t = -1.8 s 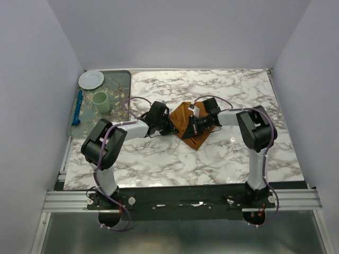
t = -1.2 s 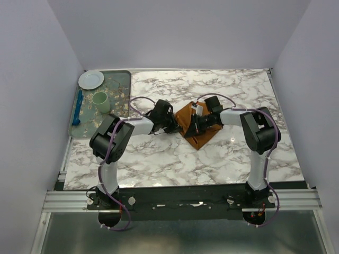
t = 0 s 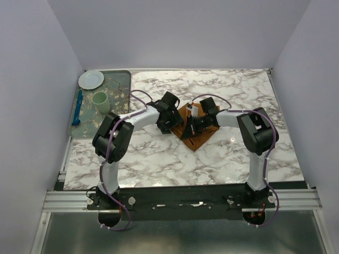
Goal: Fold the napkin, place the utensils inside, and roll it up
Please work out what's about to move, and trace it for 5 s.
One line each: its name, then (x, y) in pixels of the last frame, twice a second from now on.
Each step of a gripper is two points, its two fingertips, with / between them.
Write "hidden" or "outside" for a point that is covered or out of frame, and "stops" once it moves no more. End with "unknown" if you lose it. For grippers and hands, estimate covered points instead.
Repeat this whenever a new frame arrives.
orange-brown cloth napkin: (195, 126) (194, 130) (193, 130) (192, 130) (190, 130) (187, 132) (188, 133) (188, 132) (187, 128) stops
robot's left gripper: (171, 132)/(182, 125) (170, 130)/(170, 130) (169, 136)/(169, 136) (169, 140)/(169, 140) (164, 141)/(169, 139) (162, 134)/(165, 132) (170, 138)/(170, 138) (173, 138)/(173, 138) (175, 138)/(175, 138) stops
robot's right gripper: (181, 138)/(181, 138) (177, 141)/(177, 141) (175, 147)/(181, 144) (175, 147)/(179, 144) (175, 146)/(175, 146) (176, 148)/(176, 148) (176, 149)/(176, 149) (177, 149)/(177, 149) (184, 142)/(189, 141) (191, 137)/(191, 137) (199, 145)/(199, 144)

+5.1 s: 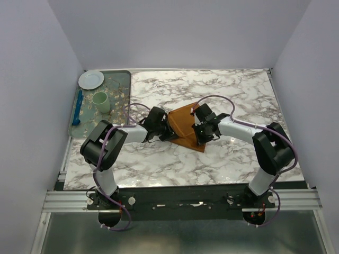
orange-brown cloth napkin: (188, 128) (188, 127) (189, 127) (189, 126) (186, 124) (181, 122) (180, 126) (176, 130) (175, 133) stops
robot's left gripper: (177, 137)/(177, 137) (177, 137)/(177, 137) (177, 137)/(177, 137) (176, 137)/(176, 137) (174, 137)/(174, 137) (172, 136)/(172, 136) (165, 134)/(165, 134) (158, 132)/(162, 129) (148, 135)/(156, 129) (153, 145)/(161, 137) (160, 145)/(164, 138)
robot's right gripper: (198, 144)/(198, 144) (195, 127)/(210, 119) (189, 146)/(196, 136) (187, 149)/(189, 143) (187, 144)/(189, 140) (186, 141)/(186, 141) (175, 146)/(175, 146) (172, 148)/(172, 148) stops

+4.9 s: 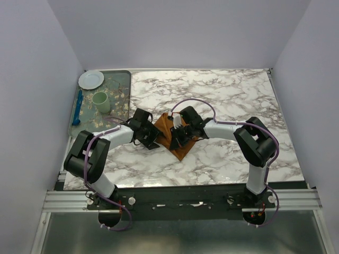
orange-brown cloth napkin: (177, 134) (177, 134) (177, 133) (176, 135) (175, 135) (173, 135) (171, 136) (170, 136) (171, 136) (172, 135) (173, 133)
robot's left gripper: (159, 145)/(165, 137) (163, 141)/(163, 141) (160, 142)/(160, 142) (158, 145)/(158, 145) (159, 144)/(159, 144) (151, 146)/(157, 139) (140, 136)/(150, 127) (150, 139)/(152, 137) (158, 141)/(158, 141) (159, 140)/(159, 140) (161, 138)/(161, 138)
robot's right gripper: (170, 149)/(170, 149) (171, 148)/(171, 148) (165, 153)/(172, 147) (161, 154)/(167, 147) (165, 148)/(165, 148) (160, 150)/(160, 150) (161, 151)/(161, 151) (165, 150)/(165, 150) (167, 150)/(167, 150) (167, 149)/(169, 149) (176, 137)/(182, 132)

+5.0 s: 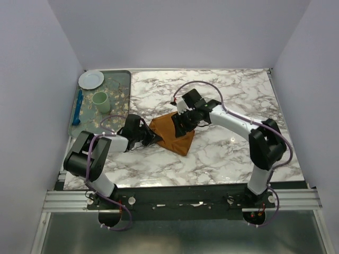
orange-brown cloth napkin: (173, 133) (174, 131) (172, 130) (171, 132) (171, 134) (172, 134) (172, 133) (172, 132) (170, 129) (165, 131) (162, 136)
robot's left gripper: (161, 138)/(161, 138) (161, 138)/(161, 138) (160, 139)/(160, 139) (153, 136)/(154, 135) (143, 133)/(150, 128) (158, 136)/(159, 135) (160, 136)/(160, 136) (158, 135)/(158, 135) (157, 135)/(157, 135) (151, 133)/(152, 131) (149, 130)/(150, 128)
robot's right gripper: (176, 137)/(182, 132) (166, 149)/(171, 139) (164, 146)/(167, 141) (161, 145)/(162, 145) (164, 145)/(164, 145) (166, 144)/(166, 144) (167, 144)/(168, 144) (165, 144)/(171, 135) (170, 144)/(174, 137) (165, 143)/(166, 143) (161, 149)/(162, 149)

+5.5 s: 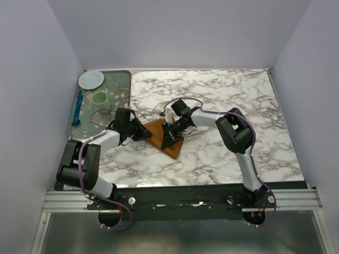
orange-brown cloth napkin: (165, 137) (165, 136) (166, 137) (165, 135) (157, 139) (156, 141) stops
robot's left gripper: (151, 134)/(152, 133) (150, 133)/(151, 133) (151, 133)/(151, 132) (151, 133)/(151, 132) (145, 128)/(148, 126) (138, 123)/(142, 120) (142, 134)/(144, 132) (143, 137)/(145, 136) (143, 137)/(145, 135) (144, 135)/(146, 134) (142, 127)/(147, 123)
robot's right gripper: (162, 149)/(163, 149) (162, 148)/(164, 147) (158, 143)/(165, 135) (161, 147)/(165, 141) (156, 146)/(157, 145) (157, 149)/(158, 148) (156, 151)/(159, 150) (162, 147)/(167, 142) (157, 150)/(161, 140) (155, 154)/(159, 144) (156, 149)/(157, 147)

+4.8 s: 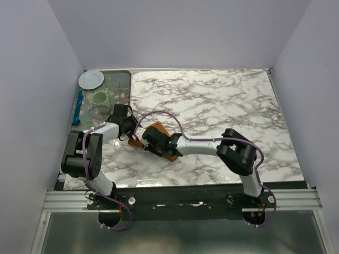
robot's left gripper: (144, 134)/(146, 132) (134, 112)/(143, 106) (134, 143)/(147, 134) (137, 145)/(148, 136) (140, 144)/(145, 140) (141, 143)/(144, 141) (142, 143)/(144, 141) (141, 140)/(151, 133) (134, 131)/(145, 123) (138, 141)/(149, 132) (142, 140)/(149, 134)

